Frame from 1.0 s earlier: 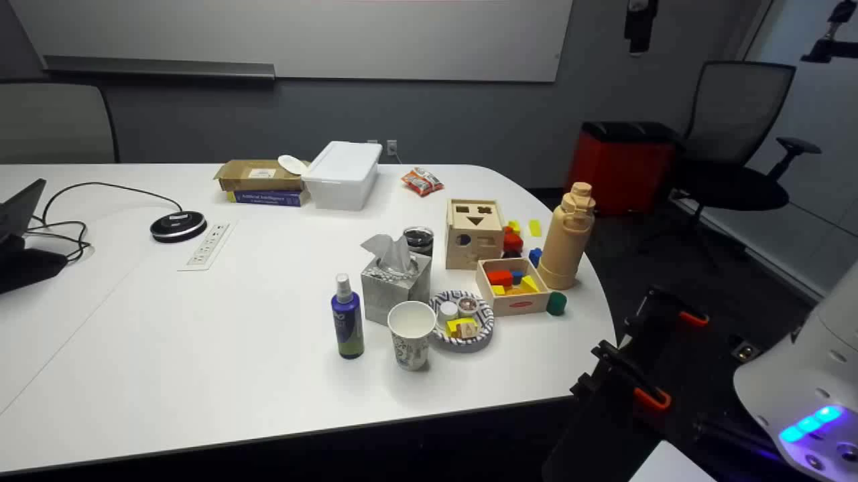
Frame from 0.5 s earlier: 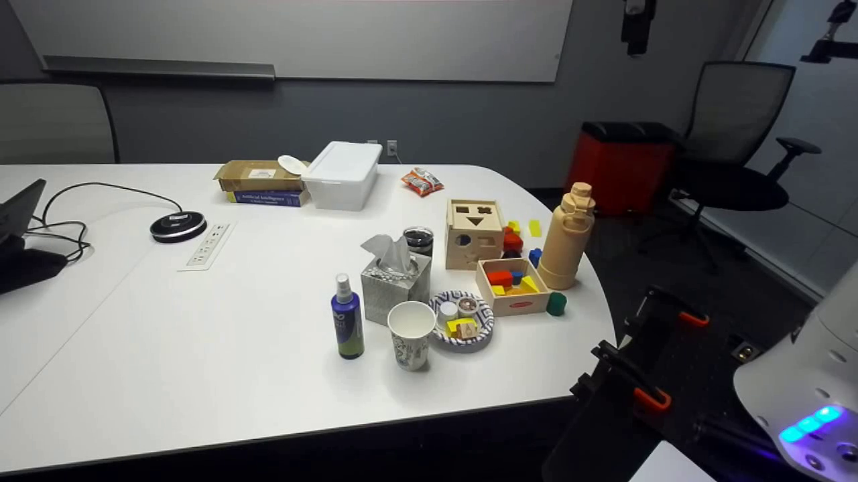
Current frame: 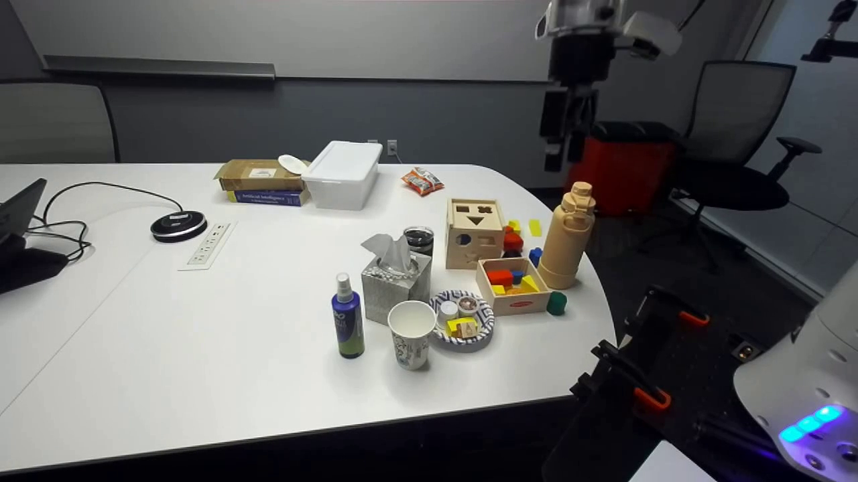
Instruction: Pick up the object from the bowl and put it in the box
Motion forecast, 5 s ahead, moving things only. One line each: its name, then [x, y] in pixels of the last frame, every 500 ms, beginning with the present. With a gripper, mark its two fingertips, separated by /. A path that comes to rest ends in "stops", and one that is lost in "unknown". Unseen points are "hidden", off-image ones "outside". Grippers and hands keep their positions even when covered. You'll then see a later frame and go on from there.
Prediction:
small wooden picture cube: [468, 331] [468, 331] [468, 331] [467, 331] [468, 329] [468, 321] [465, 309] [473, 298] [493, 289] [513, 280] [521, 279]
gripper: [571, 163]/[552, 171] [542, 239]/[520, 257] [502, 278]/[478, 298] [484, 305]/[456, 325] [479, 322]/[459, 337] [478, 327]/[467, 335] [476, 317]/[465, 326] [492, 292]/[480, 300] [537, 267]/[525, 274] [536, 275]/[524, 282] [537, 278]/[523, 284]

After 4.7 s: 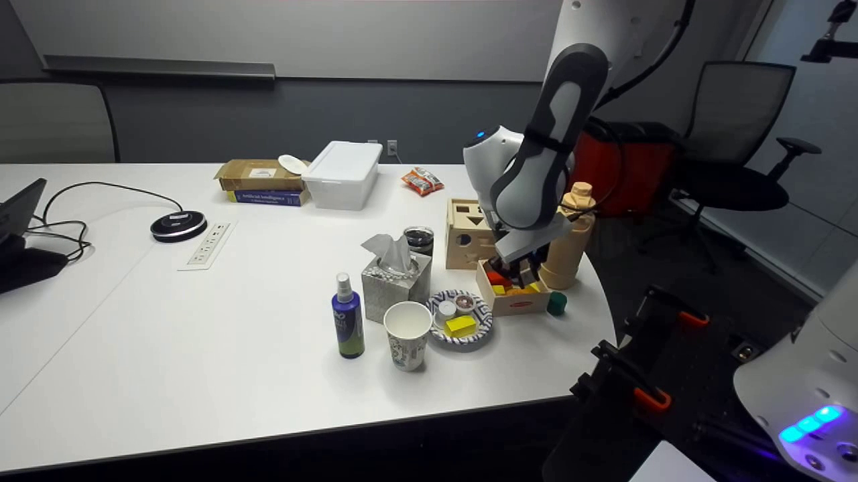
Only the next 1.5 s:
gripper: [535, 278]/[522, 285] [539, 276]/[517, 286] [532, 259]/[499, 276] [543, 210]/[512, 225]

